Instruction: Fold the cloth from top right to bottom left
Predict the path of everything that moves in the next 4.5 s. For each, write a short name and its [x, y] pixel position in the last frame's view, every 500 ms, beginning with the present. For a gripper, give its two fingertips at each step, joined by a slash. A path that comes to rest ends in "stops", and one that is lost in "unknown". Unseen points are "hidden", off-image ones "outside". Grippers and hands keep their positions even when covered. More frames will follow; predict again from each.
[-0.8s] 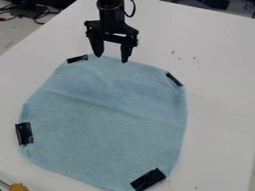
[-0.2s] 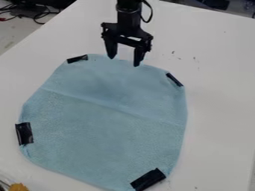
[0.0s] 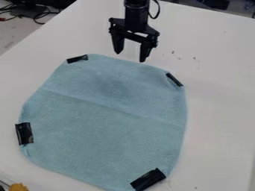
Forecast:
light blue cloth: [109, 119] [109, 119] [109, 119] [109, 119] [109, 119] [109, 119] [107, 119] [102, 120] [88, 131] [84, 132]
black robot gripper: [118, 53]/[142, 62] [133, 58]/[157, 66] [140, 63]/[163, 70] [147, 68]/[168, 74] [154, 73]/[174, 78] [154, 76]/[165, 79] [145, 68]/[150, 70] [117, 55]/[123, 57] [70, 85]/[76, 86] [59, 98]/[66, 100]

